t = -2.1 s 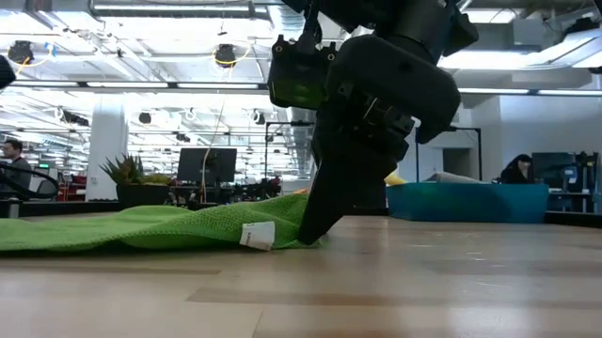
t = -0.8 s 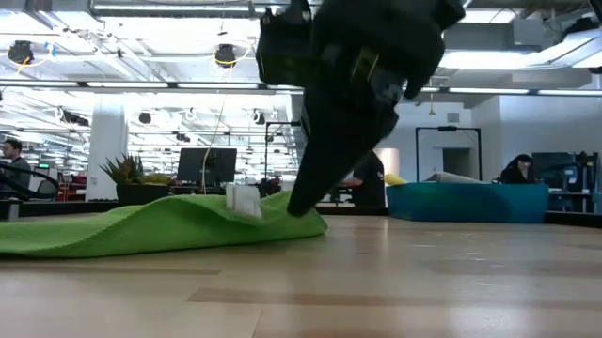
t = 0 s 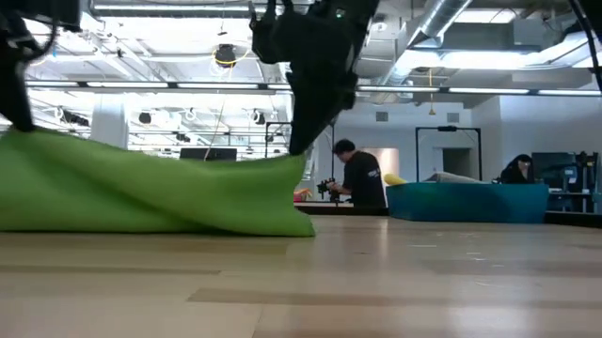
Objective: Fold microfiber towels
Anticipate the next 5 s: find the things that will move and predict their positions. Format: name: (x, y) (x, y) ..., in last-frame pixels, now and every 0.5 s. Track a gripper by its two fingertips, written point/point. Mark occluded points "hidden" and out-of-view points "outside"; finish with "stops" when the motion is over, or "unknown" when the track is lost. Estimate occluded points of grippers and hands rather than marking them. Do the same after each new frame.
green microfiber towel: (146, 190) (179, 186) (206, 193) (214, 198) (203, 208) (205, 214) (205, 214) (205, 214) (205, 214) (205, 214) (195, 211)
robot's left gripper: (25, 128)/(25, 128) (91, 131)/(91, 131) (115, 149)/(115, 149) (129, 171)/(129, 171) (136, 171)/(139, 175) (134, 160)/(138, 168) (89, 153)/(80, 159) (104, 176)/(94, 189) (109, 203)/(99, 222) (117, 209)/(109, 226) (107, 228)/(106, 229)
robot's right gripper: (297, 152)/(297, 152) (309, 147)/(309, 147) (304, 150)/(304, 150) (307, 156)/(307, 156) (304, 160)/(311, 158) (308, 156)/(316, 150) (325, 84)/(330, 88) (323, 20)/(328, 34) stops

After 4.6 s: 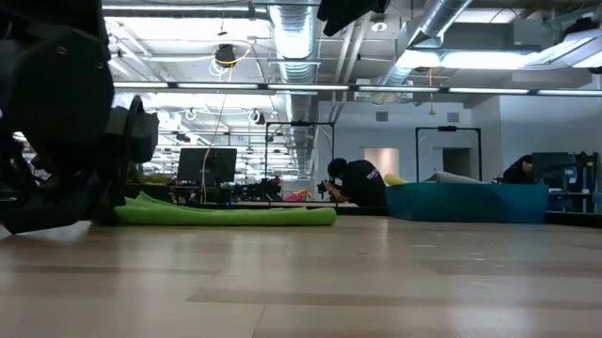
green microfiber towel: (205, 214) (193, 210) (181, 207) (179, 205) (182, 205) (187, 199) (200, 194) (216, 192) (232, 189) (255, 188) (280, 186)
robot's left gripper: (117, 211)/(110, 227) (105, 223)/(105, 223) (95, 182)/(95, 182) (100, 177)/(100, 177) (112, 170)/(112, 170) (133, 151)/(133, 151) (191, 141)/(191, 141) (204, 140)/(204, 140) (221, 132)/(221, 132) (260, 122)/(260, 122) (283, 123)/(283, 123)
robot's right gripper: (322, 19)/(328, 34) (322, 17)/(328, 34) (295, 84)/(299, 97) (269, 169)/(271, 173) (266, 205)/(273, 209) (268, 221)/(275, 222) (266, 221)/(275, 223) (268, 181)/(278, 184) (300, 74)/(312, 83) (312, 26)/(323, 42) (315, 29)/(328, 45)

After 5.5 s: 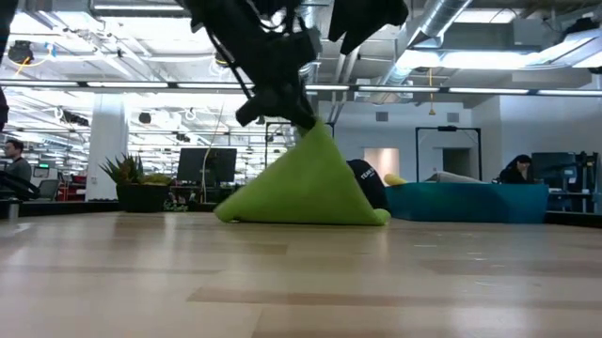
green microfiber towel: (306, 185) (294, 183) (283, 181) (220, 175) (158, 168) (156, 171) (191, 177) (198, 180) (201, 181) (221, 187) (232, 195)
robot's left gripper: (313, 127)/(313, 127) (310, 121)/(310, 121) (259, 109)/(259, 109) (177, 87)/(177, 87) (79, 66)/(79, 66) (78, 67)/(78, 67) (205, 69)/(205, 69) (217, 85)/(217, 85) (228, 84)/(228, 84) (256, 97)/(256, 97) (293, 145)/(293, 145)
robot's right gripper: (333, 40)/(344, 54) (370, 47)/(377, 55) (382, 72)/(383, 75) (352, 81)/(350, 88) (264, 135)/(263, 142) (258, 233)/(259, 228) (252, 232)/(256, 230) (258, 224)/(262, 224) (307, 130)/(304, 142) (351, 36)/(347, 61) (371, 18)/(368, 43)

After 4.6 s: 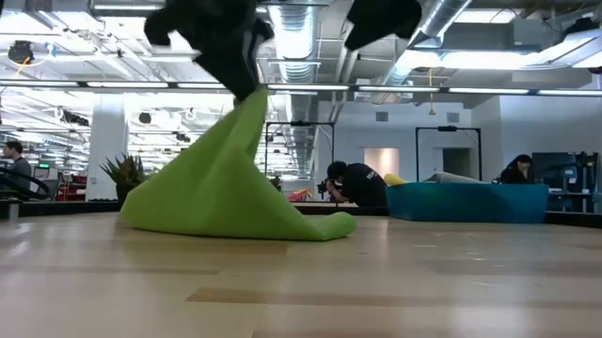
green microfiber towel: (224, 188) (233, 197) (245, 200) (259, 198) (269, 207) (269, 207) (269, 207) (269, 208) (267, 209) (263, 207) (264, 204)
robot's left gripper: (257, 107)/(257, 107) (295, 152)/(295, 152) (318, 169)/(317, 171) (334, 148)/(334, 150) (323, 148)/(320, 151) (245, 123)/(241, 123) (222, 68)/(221, 63) (223, 61)/(219, 55) stops
robot's right gripper: (352, 23)/(349, 50) (371, 18)/(368, 43) (374, 21)/(372, 46) (379, 26)/(377, 51) (388, 35)/(386, 58) (377, 41)/(389, 84) (341, 105)/(386, 143) (317, 152)/(365, 188) (320, 165)/(362, 194) (331, 176)/(337, 180) (284, 125)/(284, 125)

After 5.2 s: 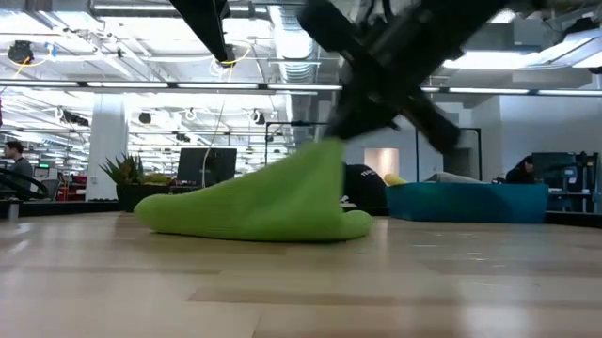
green microfiber towel: (265, 203) (286, 211) (284, 211) (285, 212) (286, 213) (285, 213) (281, 212) stops
robot's left gripper: (224, 61)/(220, 56) (220, 68)/(217, 63) (236, 136)/(231, 125) (245, 178)/(241, 173) (241, 225)/(235, 224) (243, 228)/(243, 228) (241, 215)/(240, 214) (237, 220)/(233, 219) (243, 216)/(237, 213) (246, 214)/(243, 214) (242, 195)/(242, 195)
robot's right gripper: (314, 140)/(315, 141) (369, 181)/(370, 181) (363, 178)/(365, 179) (363, 178)/(364, 179) (359, 177)/(361, 178) (358, 177)/(360, 178) (359, 178)/(361, 179) (359, 178)/(361, 179) (359, 178)/(361, 179) (359, 178)/(361, 179) (348, 165)/(350, 166)

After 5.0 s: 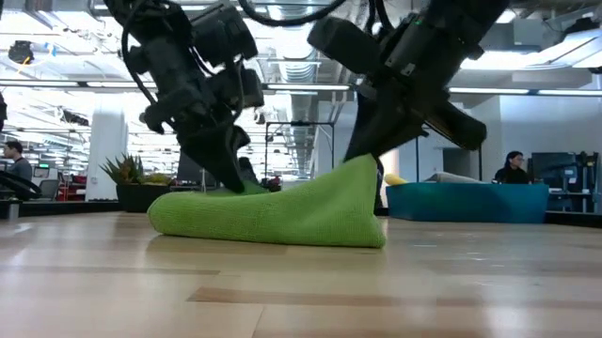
green microfiber towel: (278, 209) (280, 208) (280, 208) (277, 218) (277, 218) (277, 220) (271, 216) (271, 214) (286, 207) (346, 174) (379, 132)
robot's left gripper: (242, 195)/(242, 195) (239, 182)/(239, 182) (242, 183)/(242, 183) (242, 182)/(240, 184) (224, 120)/(221, 115) (210, 114)/(206, 109) (210, 114)/(206, 109) (209, 114)/(206, 109) (207, 114)/(203, 108) (217, 106)/(214, 97) (248, 77)/(250, 66)
robot's right gripper: (348, 165)/(350, 166) (348, 170)/(349, 170) (351, 185)/(356, 186) (342, 186)/(364, 190) (371, 143)/(364, 139) (344, 226)/(336, 205) (342, 228)/(339, 208) (340, 232)/(340, 229) (349, 197)/(349, 196) (366, 129)/(366, 129) (390, 90)/(390, 90)

